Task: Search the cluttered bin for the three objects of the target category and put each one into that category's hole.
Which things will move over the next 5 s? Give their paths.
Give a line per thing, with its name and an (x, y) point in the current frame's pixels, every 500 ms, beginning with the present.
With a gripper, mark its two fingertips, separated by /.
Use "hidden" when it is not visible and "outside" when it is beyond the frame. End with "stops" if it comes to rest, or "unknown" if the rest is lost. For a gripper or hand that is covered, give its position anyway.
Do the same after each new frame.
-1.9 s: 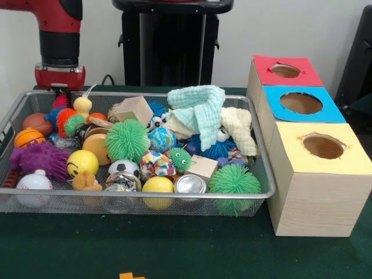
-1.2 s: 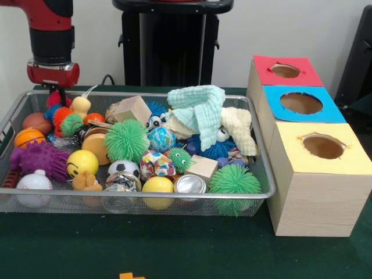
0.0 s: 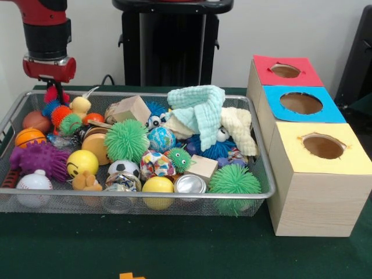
multicolored spiky caterpillar toy: (60, 111) (49, 95) (38, 81) (37, 77) (55, 86) (84, 96) (100, 102) (105, 103) (101, 103) (90, 101) (83, 99)
yellow plush duck keychain: (80, 108) (73, 107) (68, 108) (66, 109) (66, 109) (63, 108) (65, 108) (65, 111) (63, 111) (61, 110) (60, 110)
crushed black soda can: (87, 134) (80, 137) stops
gripper: (54, 108)/(54, 108) (44, 89)/(44, 89) (26, 69)/(26, 69) (27, 69)/(27, 69) (46, 79)/(46, 79) (72, 92)/(72, 92) (103, 99)/(103, 99) (111, 102)/(111, 102) (105, 101)/(105, 101) (95, 102)/(95, 102) (65, 90)/(65, 90)

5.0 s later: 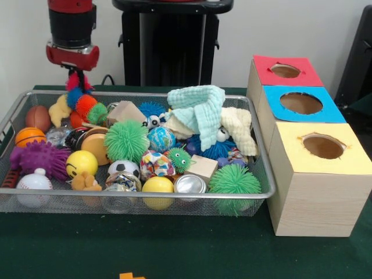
multicolored spiky caterpillar toy: (84, 100) (69, 92) (60, 88) (60, 88) (62, 87) (66, 89) (72, 92) (81, 98) (81, 100) (68, 95) (50, 81)
gripper: (77, 96)/(77, 96) (54, 83)/(54, 83) (51, 82)/(51, 82) (53, 87)/(53, 87) (53, 89)/(53, 89) (58, 93)/(58, 93) (71, 99)/(71, 99) (77, 100)/(77, 100) (74, 99)/(74, 99) (67, 96)/(67, 96) (46, 80)/(46, 80)

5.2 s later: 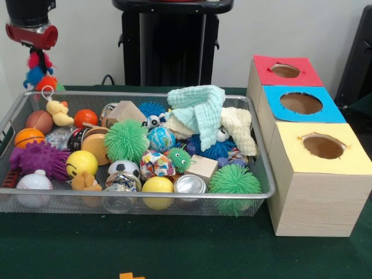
multicolored spiky caterpillar toy: (42, 76) (48, 81) (43, 102) stops
gripper: (35, 72)/(35, 72) (42, 73)/(26, 69) (40, 74)/(24, 71) (34, 72)/(18, 68) (27, 75)/(11, 71) (23, 88)/(9, 84) (15, 85)/(1, 81) (4, 78)/outside (9, 80)/outside (28, 90)/(14, 87) (45, 97)/(30, 94)

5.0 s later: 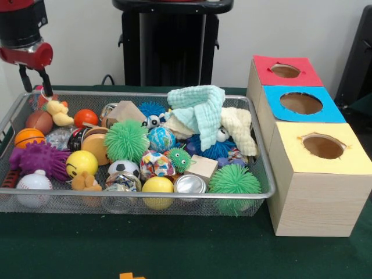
gripper: (44, 96)/(29, 93) (52, 98)/(36, 96) (46, 92)/(29, 88) (35, 81)/(20, 77) (35, 80)/(20, 77) (39, 88)/(24, 85) (35, 92)/(20, 88) (24, 101)/(10, 97) (9, 112)/outside outside outside

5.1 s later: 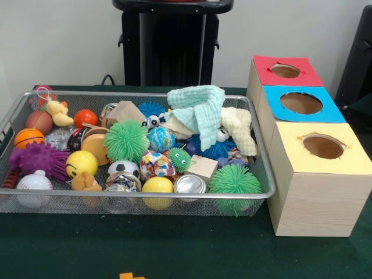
small orange basketball: (30, 142) (30, 142) (30, 142) (30, 142) (30, 142) (30, 142) (30, 142) (30, 142) (27, 131) (27, 132) (30, 142)
gripper: outside (29, 99)/(11, 95) (80, 117)/(60, 115) (83, 127)/(63, 125) (70, 135)/(52, 131) (73, 148)/(55, 144) (73, 154)/(55, 150) (71, 153)/(54, 149) (57, 135)/(40, 130) (24, 110)/(8, 103) (16, 113)/(0, 106)

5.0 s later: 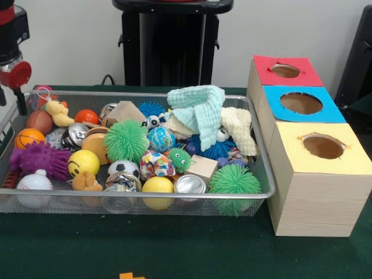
gripper: (16, 113)/(0, 106) (24, 125)/(8, 118) (35, 129)/(18, 123) (36, 130)/(19, 124) (40, 132)/(23, 126) (57, 138)/(39, 132) (74, 145)/(55, 140) (72, 146)/(54, 141) (65, 140)/(48, 136) (62, 144)/(45, 139) (60, 157)/(57, 156)

